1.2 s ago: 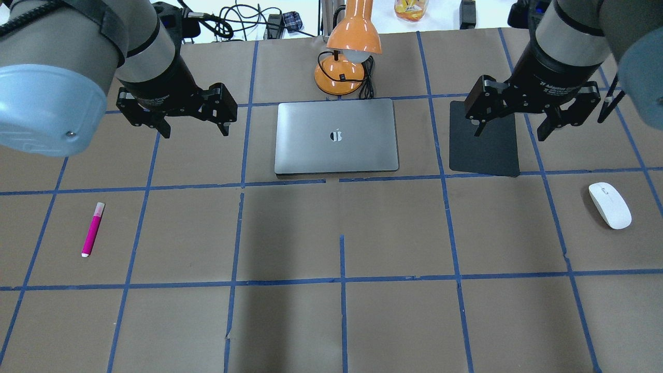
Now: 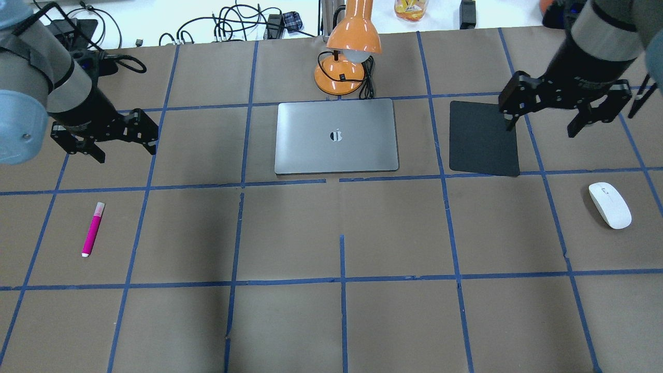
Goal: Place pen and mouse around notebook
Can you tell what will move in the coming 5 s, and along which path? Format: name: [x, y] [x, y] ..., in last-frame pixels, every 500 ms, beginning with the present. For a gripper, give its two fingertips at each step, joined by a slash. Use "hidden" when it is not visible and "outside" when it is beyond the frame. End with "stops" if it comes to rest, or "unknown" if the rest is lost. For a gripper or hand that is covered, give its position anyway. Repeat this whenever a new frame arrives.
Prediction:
pink marker pen: [93, 229] [93, 229] [93, 229] [93, 229] [93, 229] [103, 223] [162, 213] [249, 214] [313, 223] [341, 227] [343, 228]
robot's left gripper: [92, 170]/[137, 164] [64, 203]/[102, 204] [71, 221]/[104, 225] [77, 225]/[107, 226] [92, 226]/[99, 226] [101, 221]/[108, 220] [157, 210]/[163, 207] [241, 214]/[246, 208] [314, 227]/[316, 220] [337, 231]/[338, 225] [336, 226]/[340, 203]
robot's right gripper: [543, 122]/[598, 125] [592, 121]/[638, 116] [603, 140]/[644, 133] [589, 168]/[625, 158] [590, 184]/[624, 174] [585, 198]/[618, 189] [590, 204]/[625, 195] [593, 205]/[627, 197] [592, 205]/[625, 197] [592, 205]/[623, 198] [591, 206]/[620, 200]

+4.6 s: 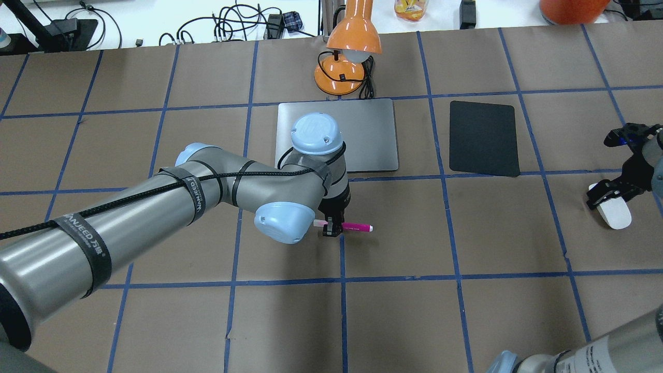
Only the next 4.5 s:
white computer mouse: [610, 205] [610, 205] [613, 204] [578, 178] [535, 147] [500, 123] [482, 123] stops
robot's left gripper: [338, 230]/[339, 224] [331, 221]/[338, 193] [289, 205]/[320, 177] [225, 184]/[274, 174] [177, 147]/[229, 139] [166, 123]/[218, 113] [165, 123]/[217, 113] [164, 123]/[217, 114] [164, 128]/[216, 119] [163, 130]/[216, 121]
robot's right gripper: [591, 205]/[623, 199] [592, 206]/[619, 200] [596, 204]/[619, 199] [592, 181]/[617, 178] [528, 142]/[553, 141] [481, 119]/[504, 121] [467, 120]/[489, 122] [468, 114]/[503, 117] [477, 106]/[523, 110] [478, 136]/[532, 143]

